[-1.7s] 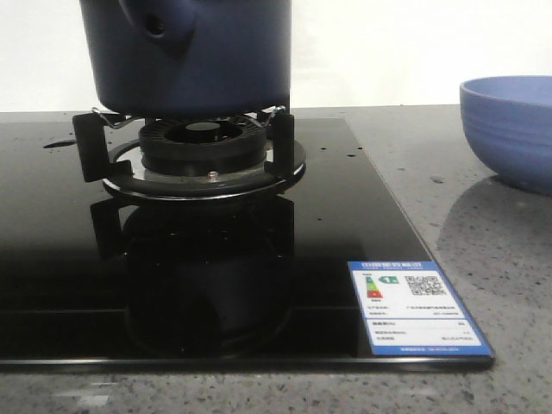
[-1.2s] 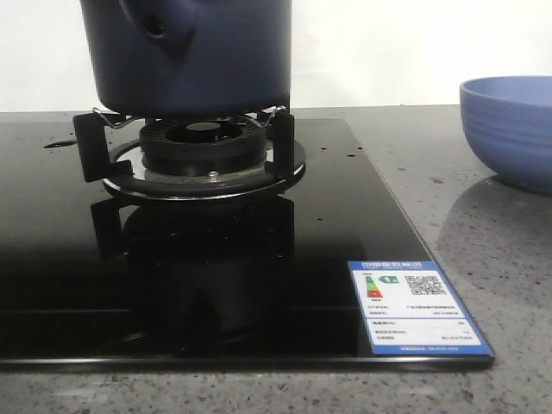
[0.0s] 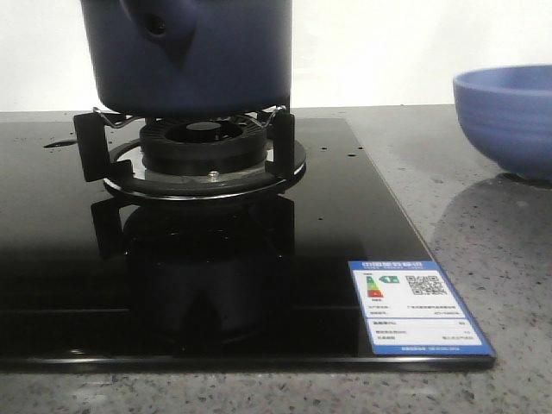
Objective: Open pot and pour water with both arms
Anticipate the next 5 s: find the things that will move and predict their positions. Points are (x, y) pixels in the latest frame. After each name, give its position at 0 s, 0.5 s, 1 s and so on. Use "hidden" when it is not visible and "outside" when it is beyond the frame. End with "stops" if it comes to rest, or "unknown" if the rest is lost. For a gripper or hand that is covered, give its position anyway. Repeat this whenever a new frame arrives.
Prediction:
light blue bowl: (509, 119) (490, 36) hidden hidden hidden hidden hidden hidden hidden hidden (501, 59)

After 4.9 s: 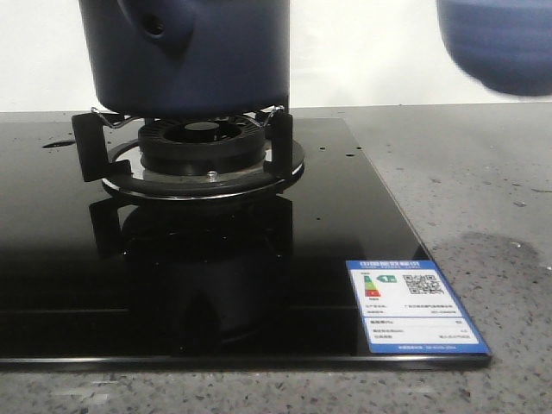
light blue bowl: (500, 43) (502, 122) (502, 132) stops

